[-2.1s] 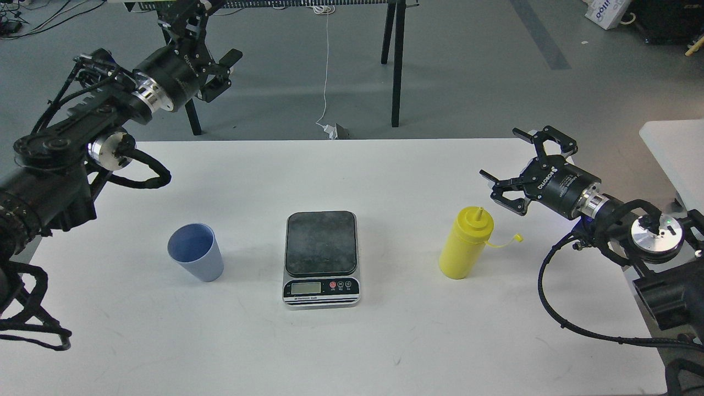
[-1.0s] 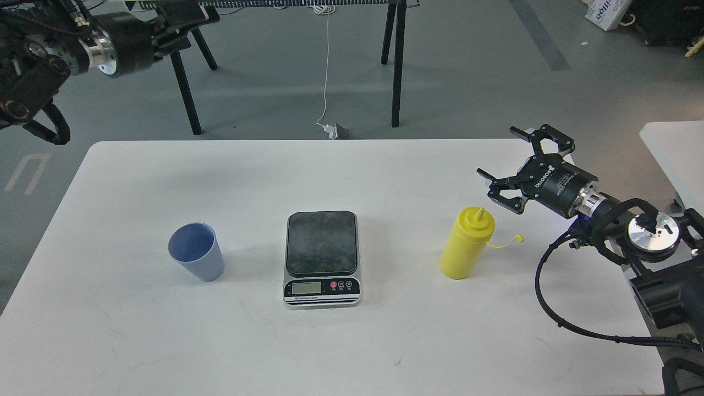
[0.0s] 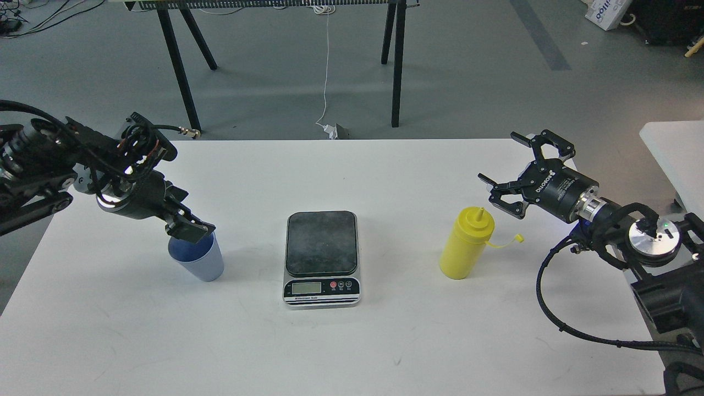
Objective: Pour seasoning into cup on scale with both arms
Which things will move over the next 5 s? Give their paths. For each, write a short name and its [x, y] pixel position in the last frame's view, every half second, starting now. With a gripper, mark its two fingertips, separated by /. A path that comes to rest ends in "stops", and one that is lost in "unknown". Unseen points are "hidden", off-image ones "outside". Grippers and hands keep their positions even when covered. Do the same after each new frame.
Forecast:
blue plastic cup: [197, 252] [197, 252] [197, 252] [197, 252] [201, 244] [225, 205] [299, 199] [311, 223] [309, 232] stops
robot's left gripper: [212, 234]/[188, 202] [196, 241]/[171, 209] [198, 248]/[172, 219] [197, 251]/[179, 231] [189, 249]/[188, 247] [195, 229]/[194, 228] [305, 192]/[304, 191] [304, 215]/[302, 212] [309, 230]/[299, 215] [307, 209]/[281, 184] [261, 44]/[234, 64]
robot's right gripper: [514, 135]/[483, 172] [512, 141]/[482, 178] [514, 142]/[484, 179] [516, 147]/[486, 183] [516, 147]/[486, 183] [517, 147]/[487, 183] [520, 145]/[489, 181] [521, 146]/[490, 182] [522, 151]/[491, 187] [517, 148]/[488, 185] [667, 27]/[607, 58]

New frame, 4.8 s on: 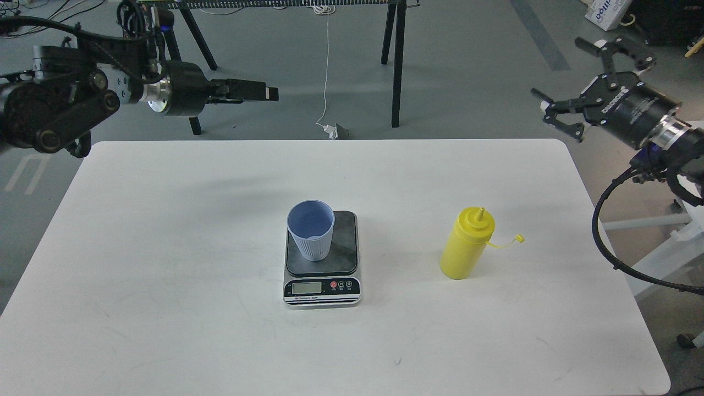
yellow squeeze bottle: [466, 243] [466, 243] [466, 243] [466, 243] [466, 243] [466, 243] [467, 240] [468, 239] [459, 189] [447, 120] [406, 113]
robot's left gripper: [277, 96]/[244, 97] [256, 25]/[241, 61] [259, 39]/[244, 74] [257, 49]/[242, 82] [259, 52]/[243, 85] [259, 56]/[243, 88] [258, 62]/[243, 94] stops
robot's right gripper: [583, 38]/[539, 85] [663, 182]/[617, 188] [565, 254]/[529, 269] [527, 264]/[492, 277] [506, 258]/[472, 272] [493, 250]/[459, 266] [492, 243]/[458, 258] [483, 235]/[450, 252] [455, 221]/[455, 221] [459, 87]/[458, 88] [390, 112]/[390, 113]

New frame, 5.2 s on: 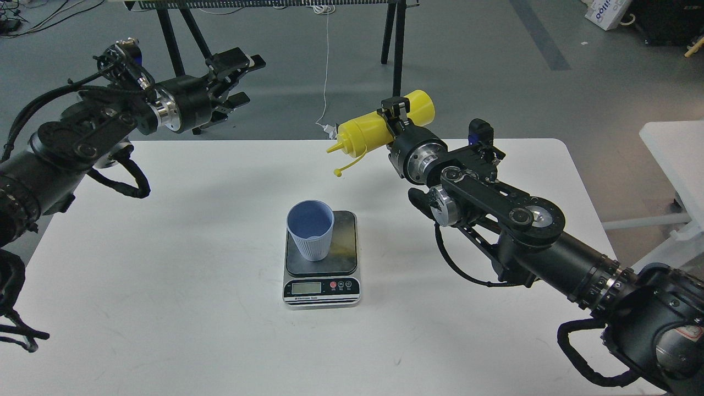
yellow squeeze bottle: [385, 124] [388, 134] [356, 163] [346, 164] [338, 161] [338, 158] [344, 158] [328, 81] [452, 62] [500, 142] [481, 196]
robot's left gripper: [263, 64]/[248, 97] [256, 64]/[242, 97] [257, 70]/[242, 102] [261, 71]/[246, 103] [261, 70]/[246, 102] [260, 71]/[245, 104] [261, 72]/[246, 104] [251, 70]/[236, 102] [239, 70]/[224, 102] [248, 72]/[233, 104] [247, 76]/[232, 108]
robot's right gripper: [383, 119]/[383, 120] [386, 129]/[386, 130] [352, 158]/[352, 159] [342, 148]/[342, 149] [332, 162]/[332, 163] [335, 151]/[336, 151] [339, 154]/[340, 154] [327, 68]/[327, 69] [477, 55]/[476, 56] [501, 199]/[497, 201] [473, 214]/[456, 225]

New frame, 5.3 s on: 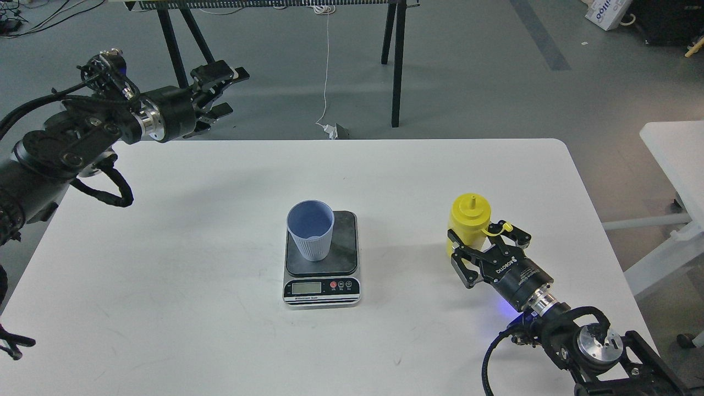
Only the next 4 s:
yellow squeeze bottle: [469, 230] [475, 245] stops
robot's left gripper: [246, 76]/[231, 108] [245, 77]/[230, 108] [246, 77]/[231, 108] outside/[161, 6] [279, 98]/[246, 78] [298, 192]/[273, 161] [310, 203]/[286, 174] [274, 50]/[256, 79] unknown
robot's right gripper: [481, 215]/[448, 237] [494, 232]/[459, 254] [553, 254]/[514, 279] [681, 115]/[628, 153] [618, 81]/[575, 119] [591, 93]/[551, 130] [582, 95]/[543, 133] [560, 102]/[525, 142] unknown

